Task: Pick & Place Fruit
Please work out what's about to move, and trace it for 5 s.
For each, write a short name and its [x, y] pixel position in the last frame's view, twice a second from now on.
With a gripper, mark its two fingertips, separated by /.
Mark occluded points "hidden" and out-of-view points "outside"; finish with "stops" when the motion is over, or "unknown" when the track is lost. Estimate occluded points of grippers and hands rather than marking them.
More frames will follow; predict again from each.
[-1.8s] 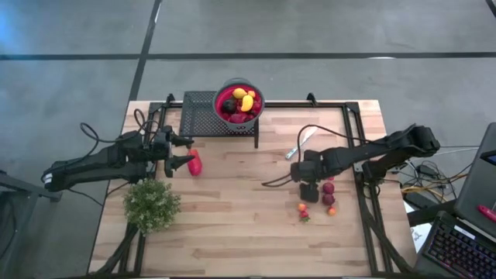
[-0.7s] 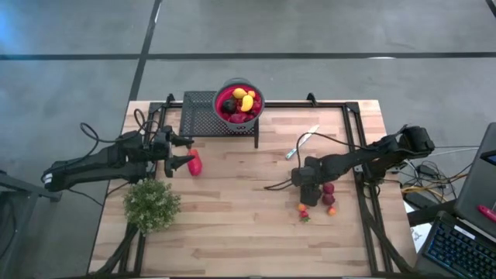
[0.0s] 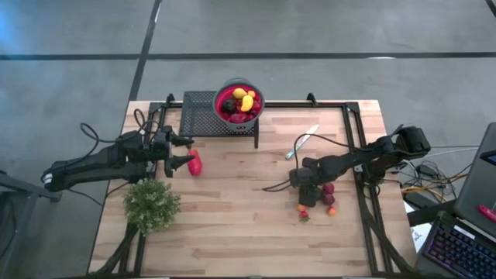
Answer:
small dark fruit: hidden hidden hidden hidden hidden [255, 130] [251, 112] stops
robot's right gripper: [299, 191]/[300, 181] [299, 190]/[300, 184] [299, 190]/[300, 184] [298, 190]/[298, 184] [266, 170]/[267, 163] [252, 121]/[255, 114] [251, 112]/[254, 106] [248, 111]/[252, 103] [253, 116]/[259, 103] [273, 140]/[276, 129] [284, 179]/[285, 168]

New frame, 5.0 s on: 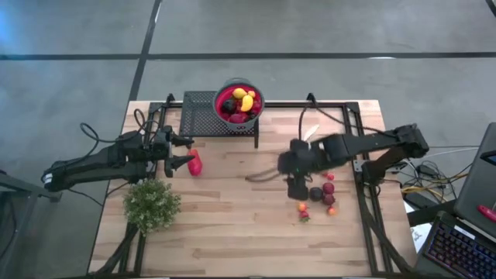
robot's right gripper: [284, 179]/[285, 168] [289, 201]/[291, 190] [297, 201]/[303, 191] [296, 207]/[302, 197] [297, 210]/[302, 201] [299, 209]/[305, 201] [299, 209]/[303, 202] [299, 208]/[302, 202] [294, 208]/[297, 202] [272, 189]/[274, 183] [249, 138]/[251, 132]

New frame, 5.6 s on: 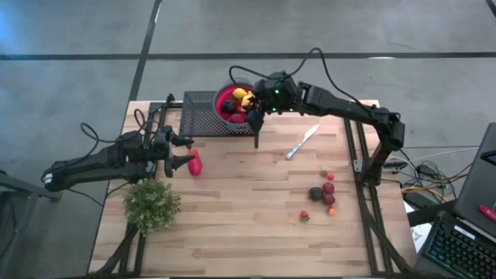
small orange fruit: [244, 107] [246, 116] stops
robot's right gripper: [244, 106]/[247, 101] [245, 106]/[250, 97] [254, 131]/[257, 121] [270, 178]/[269, 169] [285, 205]/[283, 194] [297, 216]/[297, 206] [307, 219]/[307, 207] [304, 223]/[304, 211] [302, 224]/[303, 212] [305, 222]/[305, 213] [307, 221]/[308, 211]

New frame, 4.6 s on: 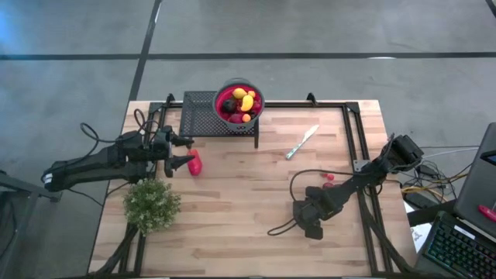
red strawberry: hidden hidden hidden hidden [268, 186] [256, 153] [250, 114] [253, 107] stops
robot's right gripper: [306, 222]/[306, 213] [307, 221]/[308, 211] [308, 220]/[309, 212] [303, 218]/[304, 211] [280, 203]/[281, 196] [249, 159]/[250, 151] [246, 113]/[249, 106] [249, 104]/[253, 97] [249, 107]/[255, 97] [263, 140]/[265, 130] [297, 160]/[299, 152]

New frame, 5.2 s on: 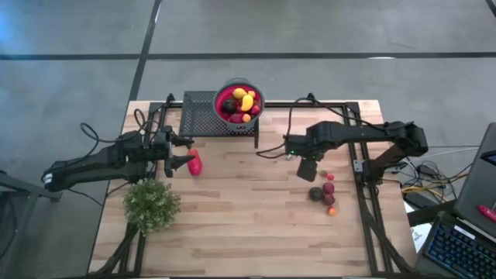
small strawberry with green leaves: [324, 173] [324, 173] [324, 173] [324, 173] [324, 173] [323, 173] [322, 174] hidden [275, 166] [265, 154] [255, 139]
robot's right gripper: [306, 163]/[309, 154] [316, 166]/[321, 159] [319, 169]/[324, 164] [317, 171]/[322, 166] [318, 170]/[319, 168] [320, 170]/[320, 170] [312, 171]/[312, 171] [287, 171]/[287, 171] [268, 162]/[268, 162] [261, 152]/[261, 152] [251, 136]/[251, 136]

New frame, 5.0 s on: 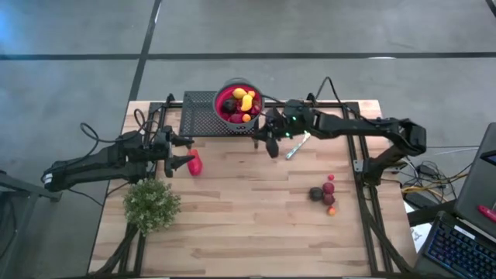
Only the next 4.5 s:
small strawberry with green leaves: [255, 139] [249, 118] [248, 111] stops
robot's right gripper: [251, 136]/[251, 136] [243, 110]/[243, 110] [246, 105]/[246, 105] [247, 108]/[251, 100] [270, 127]/[274, 115] [288, 152]/[291, 140] [307, 167]/[315, 156] [324, 168]/[333, 161] [328, 173]/[340, 168] [324, 175]/[335, 172]

